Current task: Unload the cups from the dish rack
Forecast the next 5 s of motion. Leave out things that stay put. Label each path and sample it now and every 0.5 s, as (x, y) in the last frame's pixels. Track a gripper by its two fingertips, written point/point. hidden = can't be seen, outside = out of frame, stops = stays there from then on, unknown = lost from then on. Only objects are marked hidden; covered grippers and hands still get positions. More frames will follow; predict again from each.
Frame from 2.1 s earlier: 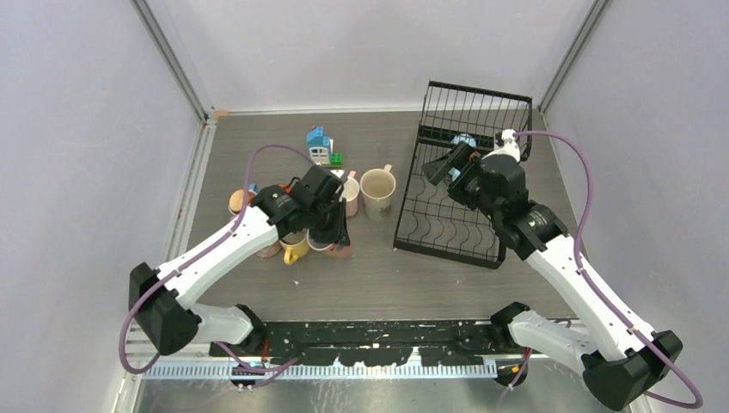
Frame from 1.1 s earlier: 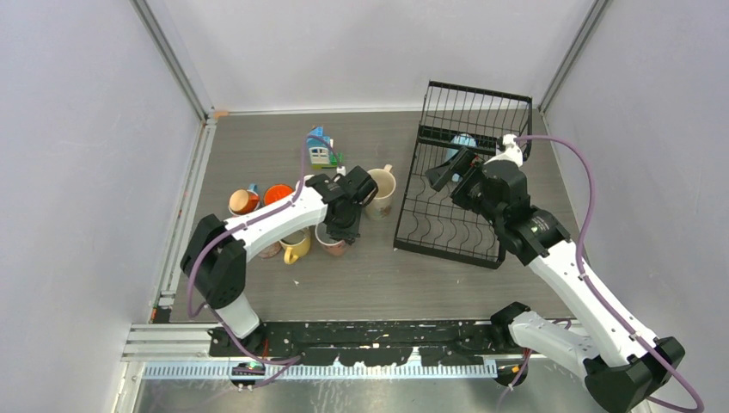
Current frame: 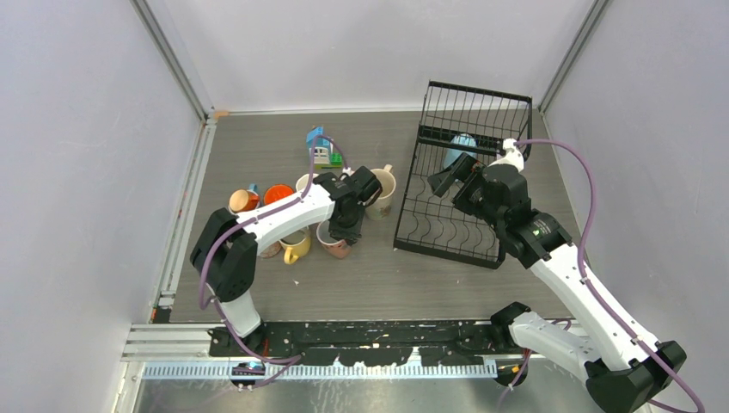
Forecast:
robot's left gripper: (345, 241)/(350, 242) (343, 241)/(352, 243) (339, 243)/(350, 246) (332, 245)/(345, 248) (330, 236)/(356, 242) (331, 227)/(365, 233) (335, 221)/(369, 227) (330, 217)/(364, 225) (334, 221)/(367, 229) stops
robot's right gripper: (431, 178)/(459, 193) (432, 180)/(461, 195) (437, 186)/(465, 201) (438, 189)/(466, 204) (440, 188)/(468, 203) (452, 188)/(481, 206) (456, 195)/(482, 212) (456, 183)/(472, 196) (452, 172)/(465, 183) (452, 169)/(465, 178) (453, 160)/(465, 169)

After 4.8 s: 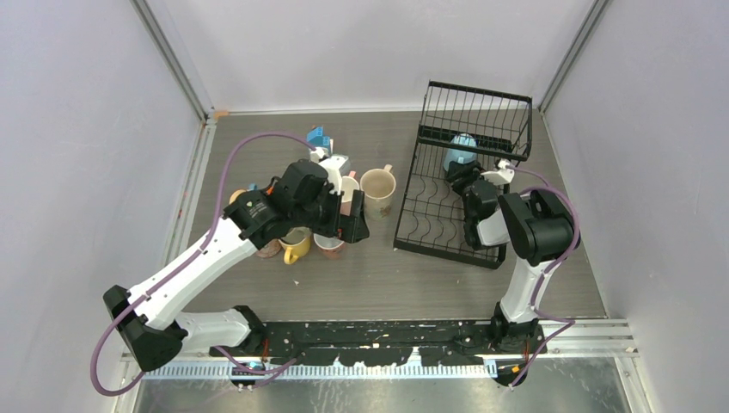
light blue mug: (460, 156) (460, 154) (466, 151) (465, 156) (461, 163) (458, 170) (456, 174) (455, 178) (454, 184) (456, 189) (456, 194)
black wire dish rack: (462, 173) (462, 173) (462, 173) (462, 176) (458, 180) (454, 182) (452, 184) stops
robot's left gripper: (336, 223)/(368, 232) (338, 223)/(369, 232) (338, 225)/(369, 234) (339, 226)/(370, 235) (341, 228)/(372, 236) (355, 242)/(380, 245) (372, 250)/(387, 250) (376, 255)/(385, 254) (381, 258)/(385, 258) stops
robot's right gripper: (453, 161)/(465, 170) (453, 162)/(463, 169) (455, 158)/(460, 161) (452, 163)/(456, 165) (445, 173)/(449, 175) (441, 181)/(445, 183) (440, 186)/(445, 188) (439, 192)/(444, 193) (437, 195)/(442, 197) (436, 196)/(441, 198) (433, 202)/(438, 203)

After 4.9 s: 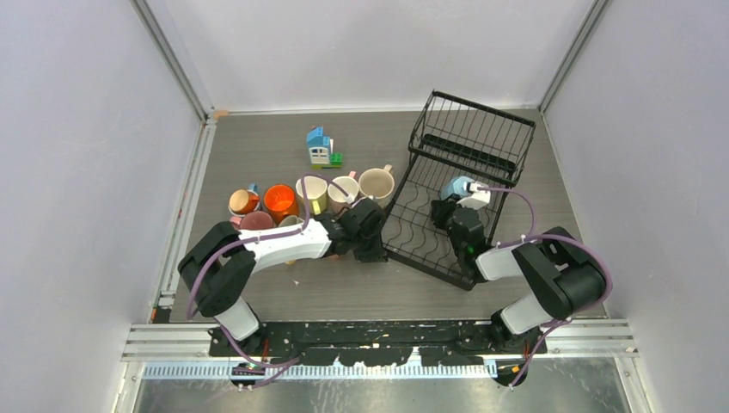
light blue mug: (457, 193) (454, 199) (449, 204) (445, 209) (446, 212) (450, 211) (454, 212) (459, 214) (464, 215) stops
robot's right gripper: (433, 201)/(438, 203) (430, 208)/(435, 209) (425, 213)/(430, 214) (420, 222)/(425, 222) (423, 227)/(428, 228) (422, 227)/(436, 231) (424, 228)/(439, 233) (428, 229)/(445, 237) (427, 226)/(453, 240) (435, 232)/(463, 246) (442, 228)/(469, 244)

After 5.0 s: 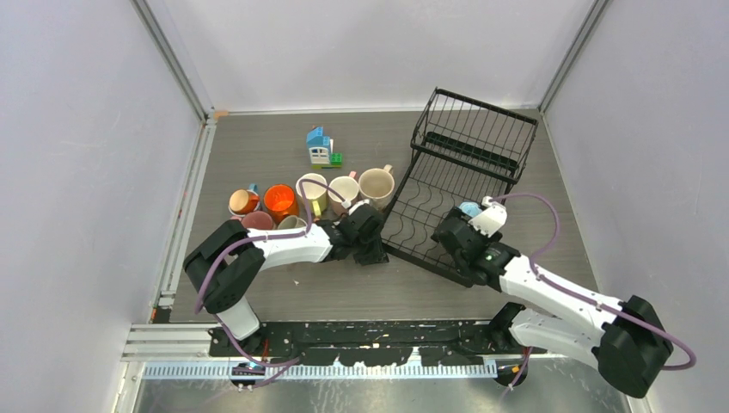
light blue mug: (468, 217) (467, 217) (466, 219) (465, 220) (463, 218) (452, 211) (430, 200) (414, 185) (401, 173) (392, 167) (386, 173)
robot's left gripper: (382, 258)/(386, 257) (382, 256)/(386, 255) (382, 256)/(387, 255) (381, 255)/(388, 253) (383, 243)/(394, 240) (375, 229)/(391, 223) (374, 206)/(389, 192) (383, 189)/(391, 171) (391, 175)/(389, 156) (387, 162)/(385, 155) (384, 160)/(383, 157)
robot's right gripper: (442, 228)/(469, 244) (451, 236)/(466, 246) (450, 238)/(461, 245) (453, 241)/(459, 244) (453, 240)/(458, 242) (442, 234)/(448, 236) (415, 222)/(420, 225) (402, 206)/(407, 208) (383, 193)/(387, 196) (374, 191)/(377, 193) (371, 191)/(376, 195)

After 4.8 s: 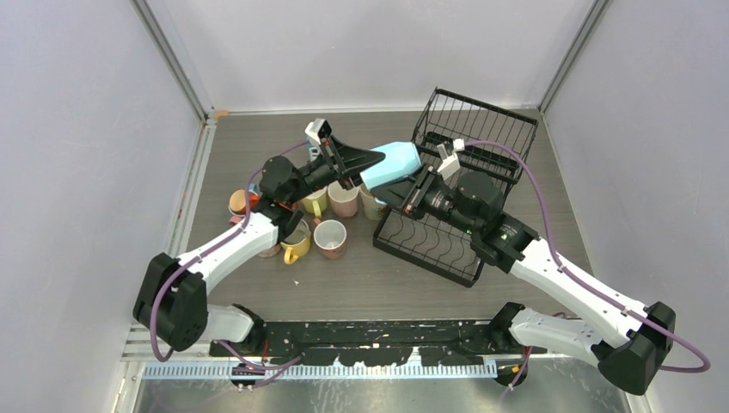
light blue mug: (391, 167) (378, 186) (366, 207) (360, 243) (356, 267) stops
robot's left gripper: (385, 158)/(383, 155) (381, 179)/(382, 176) (366, 197)/(368, 195) (359, 250)/(363, 250) (370, 267)/(374, 269) (373, 274)/(377, 276) (374, 276)/(377, 277) (370, 274)/(380, 279) (365, 260)/(391, 273) (340, 219)/(376, 229) (313, 193)/(345, 191)
robot's right gripper: (374, 190)/(376, 193) (373, 197)/(391, 206) (399, 202)/(425, 211) (408, 198)/(438, 209) (416, 191)/(445, 203) (429, 187)/(457, 199) (431, 186)/(460, 198) (431, 186)/(460, 198) (428, 185)/(457, 197) (423, 179)/(452, 190) (399, 174)/(429, 182)

